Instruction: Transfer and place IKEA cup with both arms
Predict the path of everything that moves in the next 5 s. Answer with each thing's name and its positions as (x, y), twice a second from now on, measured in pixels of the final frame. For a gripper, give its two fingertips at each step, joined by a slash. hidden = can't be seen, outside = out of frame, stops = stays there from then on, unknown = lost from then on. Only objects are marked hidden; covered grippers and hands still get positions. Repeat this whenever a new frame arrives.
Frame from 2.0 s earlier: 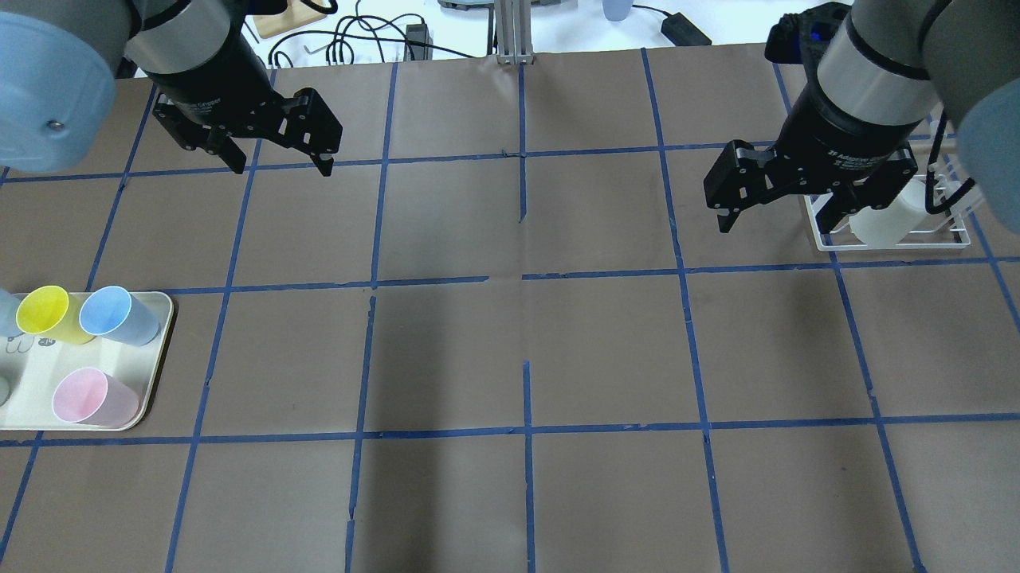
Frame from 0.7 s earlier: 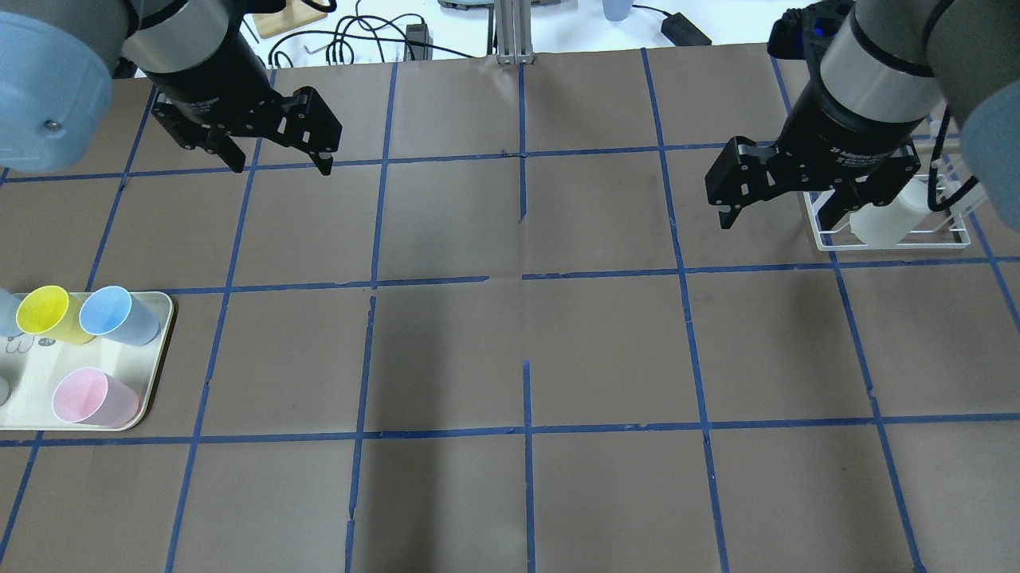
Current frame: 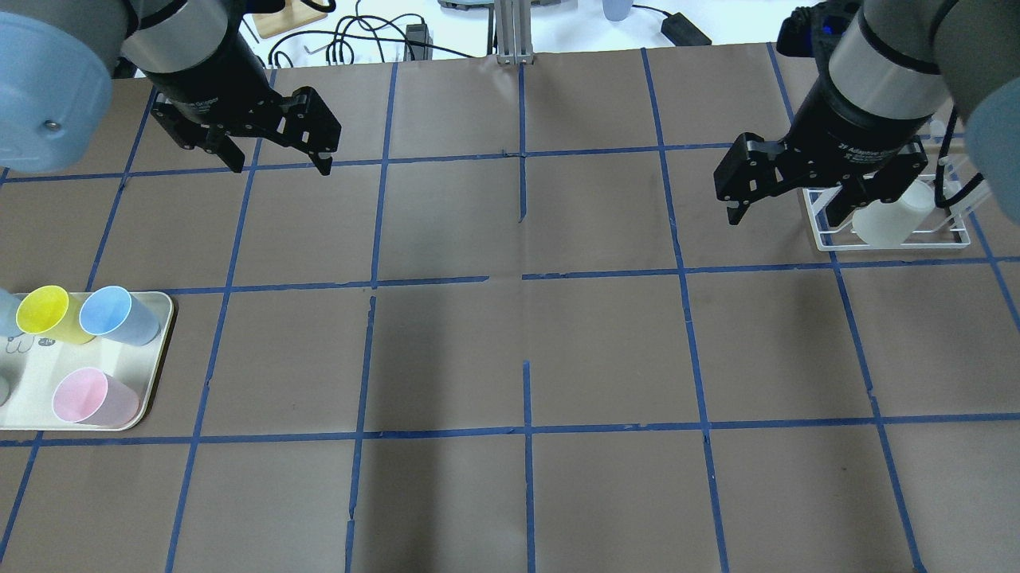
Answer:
robot's right gripper: (741, 215)/(832, 217) (838, 197)/(925, 194) (894, 188)/(972, 179) (910, 194)/(981, 182) (898, 196)/(966, 187) (886, 200)/(953, 198) (875, 201)/(940, 200) (874, 198)/(937, 196) (878, 200)/(932, 199) (883, 202)/(929, 201) (899, 191)/(947, 189)

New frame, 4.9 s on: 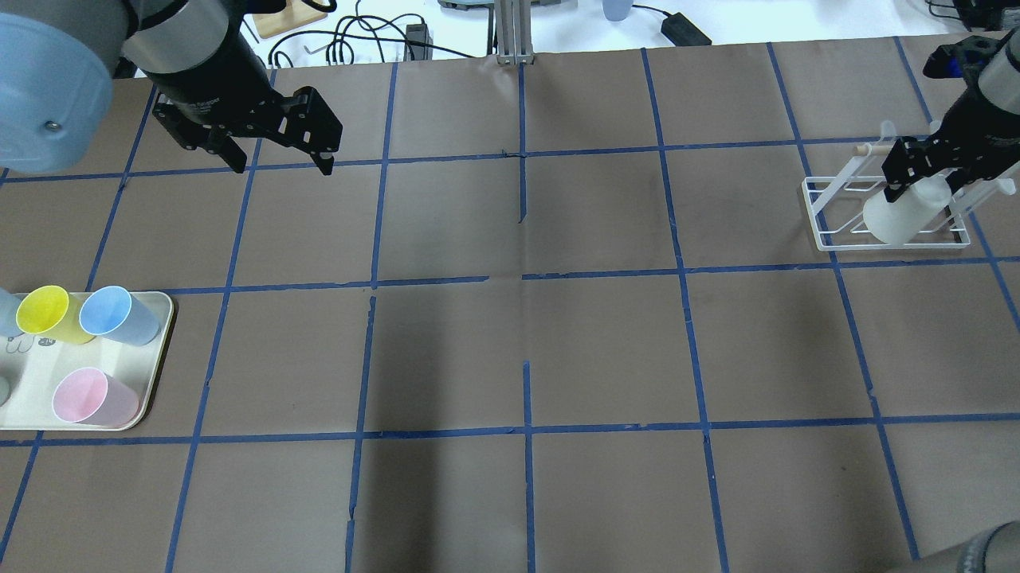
white plastic cup: (905, 210) (936, 201) (909, 195) (877, 189) (721, 132) (587, 83) (514, 59) (497, 58) (481, 57) stops
robot's left gripper: (246, 167)/(325, 168) (243, 166)/(322, 166) (251, 167)/(328, 163) (266, 167)/(338, 152) (294, 166)/(347, 123) (339, 153)/(365, 86) (372, 88)/outside (441, 82)/outside (456, 86)/outside (464, 72)/outside (468, 56)/(472, 2)
robot's right gripper: (895, 194)/(943, 192) (920, 185)/(973, 182) (931, 175)/(986, 171) (790, 151)/(825, 169) (650, 83)/(668, 129) (575, 19)/(579, 92) (526, 27)/(530, 102) (502, 20)/(504, 99) stops

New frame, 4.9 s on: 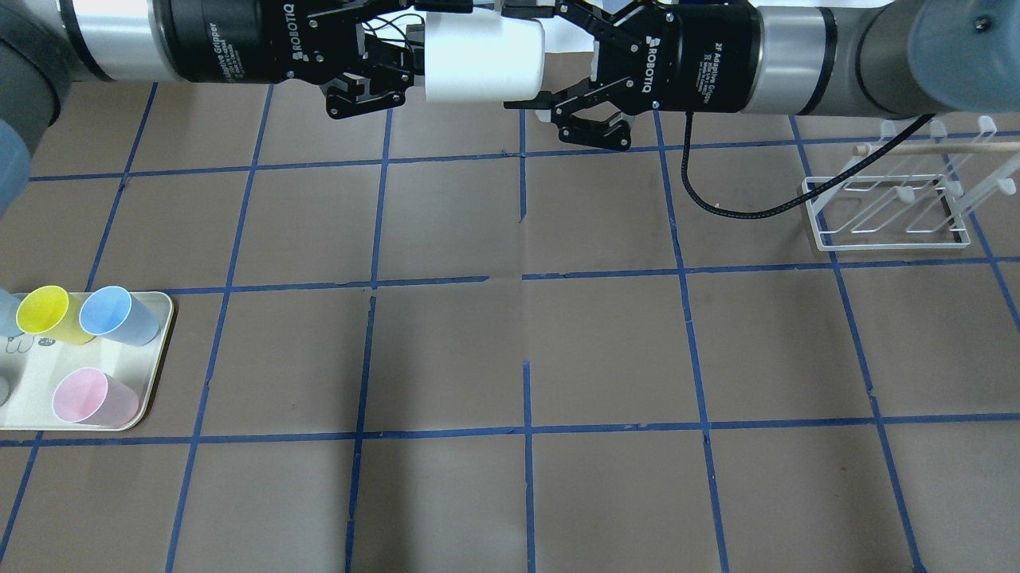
white plastic cup: (483, 57) (484, 55) (469, 69) (427, 111) (385, 153) (253, 227) (72, 280) (20, 321) (20, 359) (20, 388) (23, 386)
robot's left gripper: (467, 58)/(471, 0) (472, 37)/(474, 16) (470, 27)/(471, 17) (465, 25)/(465, 20) (417, 93)/(418, 90) (278, 213)/(281, 212) (62, 268)/(65, 268) outside (7, 384)/(9, 385) (21, 395)/(23, 396) (30, 393)/(33, 395)
robot's right gripper: (500, 16)/(502, 96) (500, 12)/(502, 93) (501, 10)/(503, 93) outside/(520, 101) (595, 7)/(600, 115) (683, 120)/(723, 192) (733, 174)/(805, 221) (731, 220)/(819, 244) (718, 233)/(802, 253) (713, 232)/(798, 249) (722, 235)/(808, 250)

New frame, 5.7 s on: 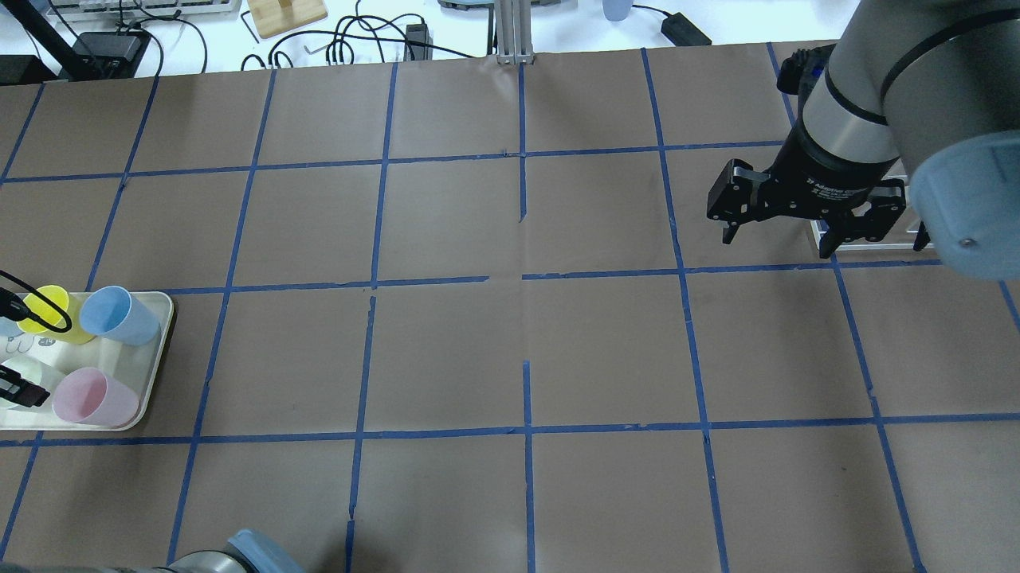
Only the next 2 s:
robot's left gripper: outside/(41, 397) outside/(19, 348) (17, 242)/(88, 255) (140, 223)/(221, 224) (234, 217)/(313, 210)

